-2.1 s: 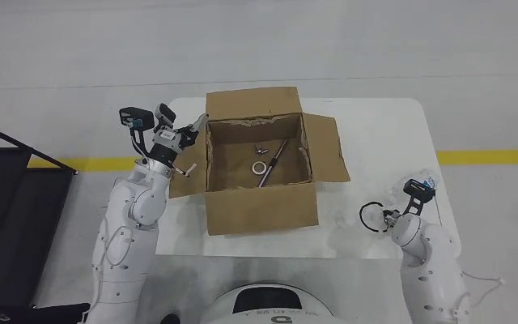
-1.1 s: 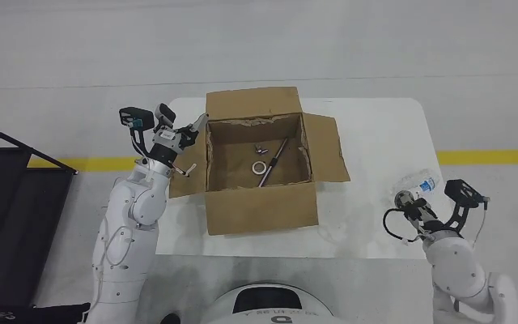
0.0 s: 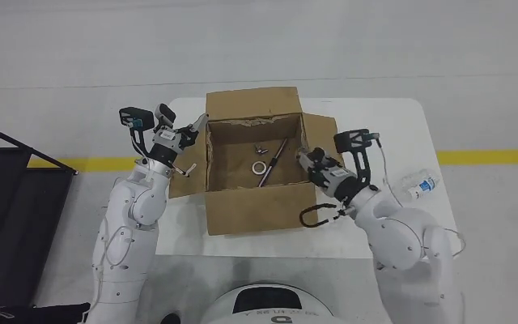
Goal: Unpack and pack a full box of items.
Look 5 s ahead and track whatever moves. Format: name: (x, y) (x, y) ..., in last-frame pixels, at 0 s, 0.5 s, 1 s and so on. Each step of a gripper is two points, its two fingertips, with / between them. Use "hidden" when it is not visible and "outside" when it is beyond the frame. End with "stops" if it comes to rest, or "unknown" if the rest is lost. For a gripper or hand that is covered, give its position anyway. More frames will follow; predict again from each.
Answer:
round metal flange: (302, 156) hidden hidden hidden (253, 177) stops
robot's right gripper: (302, 155)/(309, 154) (248, 164)/(255, 161) (242, 174)/(249, 170) (244, 173)/(253, 169) (223, 158)/(264, 143) (279, 156)/(331, 149) (291, 154)/(342, 154) (412, 167)/(439, 209) (404, 166)/(429, 205) (397, 170)/(421, 203) (400, 169)/(413, 193)

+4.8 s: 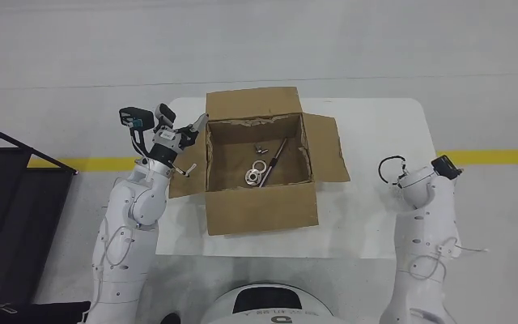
clear plastic water bottle: hidden (417, 163) (387, 139) (310, 136) (264, 134) hidden hidden (288, 163) stops
robot's right gripper: (402, 177)/(418, 199) (406, 149)/(414, 173) (363, 136)/(382, 151) (310, 136)/(338, 139) (242, 149)/(270, 142) (252, 166)/(277, 157) (246, 162)/(285, 149) (281, 147)/(331, 140) (329, 141)/(356, 149) (337, 144)/(348, 160) (339, 132)/(331, 154)

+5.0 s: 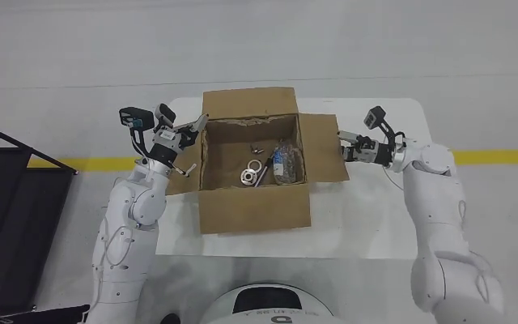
robot's left gripper: (166, 108)/(209, 118) (166, 108)/(209, 118) (166, 108)/(209, 118) (166, 108)/(209, 118) (133, 145)/(173, 143) (125, 170)/(161, 162) (151, 158)/(188, 159) (149, 119)/(190, 127) (177, 129)/(216, 141) (189, 133)/(226, 149) (188, 133)/(225, 149)
robot's right gripper: (339, 132)/(331, 154) (342, 136)/(335, 148) (292, 146)/(305, 152) (272, 147)/(295, 156) (270, 146)/(295, 155) (270, 146)/(295, 155) (270, 146)/(295, 155) (270, 146)/(295, 155) (270, 146)/(295, 155) (270, 146)/(295, 155) (267, 140)/(293, 151)

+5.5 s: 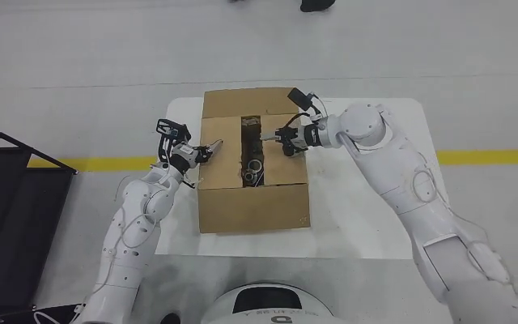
robot's left gripper: (185, 129)/(223, 144) (185, 129)/(223, 144) (185, 129)/(223, 144) (185, 129)/(223, 144) (185, 129)/(223, 144) (188, 132)/(225, 147) (176, 126)/(204, 145) (166, 117)/(206, 125) (176, 131)/(214, 142) (185, 133)/(220, 142) (206, 126)/(241, 138)
robot's right gripper: (259, 136)/(287, 148) (263, 133)/(287, 145) (321, 77)/(327, 106) (296, 80)/(305, 106) (300, 72)/(294, 96) (302, 80)/(294, 101) (291, 83)/(292, 102) (286, 94)/(290, 109) stops

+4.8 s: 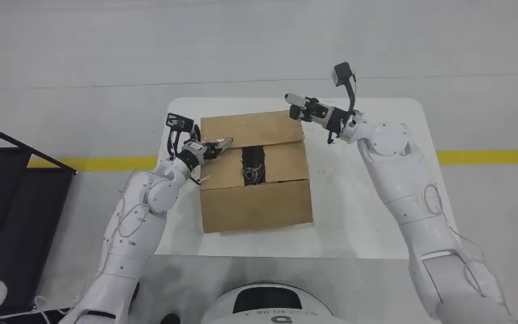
cardboard box: (256, 167) (264, 166) (273, 165) (273, 165) (273, 165) (273, 165) (273, 165) (273, 165) (273, 156) stops
round metal flange: (250, 175) (259, 175) (267, 174) (267, 174) (267, 174) (267, 174) (267, 174) (267, 174) hidden hidden hidden
robot's left gripper: (199, 130)/(233, 142) (220, 122)/(254, 139) (207, 123)/(242, 136) (207, 123)/(242, 136) (207, 123)/(242, 136) (207, 123)/(242, 136) (207, 123)/(242, 136) (207, 123)/(242, 136) (207, 123)/(242, 136) (177, 113)/(216, 121) (174, 134)/(212, 142)
robot's right gripper: (287, 97)/(291, 107) (287, 97)/(291, 107) (307, 106)/(300, 113) (341, 164)/(323, 169) (339, 178)/(327, 181) (347, 169)/(329, 172) (352, 187)/(337, 192) (322, 197)/(320, 207) (355, 159)/(325, 187) (344, 152)/(316, 170) (338, 133)/(314, 146)

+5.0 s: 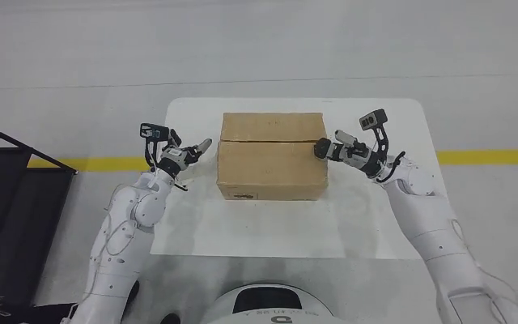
clear tape strip: (219, 155) (219, 155) (219, 155) (219, 154) (217, 152) (210, 147) (210, 142) (227, 138) (241, 141) (245, 148) (245, 150)
robot's left gripper: (174, 134)/(212, 142) (176, 136)/(215, 147) (176, 136)/(215, 147) (177, 153)/(215, 163) (185, 148)/(223, 162) (187, 139)/(226, 152) (179, 135)/(218, 144) (179, 111)/(223, 131) (230, 109)/(271, 143) (207, 100)/(250, 134) (151, 121)/(193, 135)
robot's right gripper: (338, 133)/(314, 146) (322, 126)/(313, 143) stops

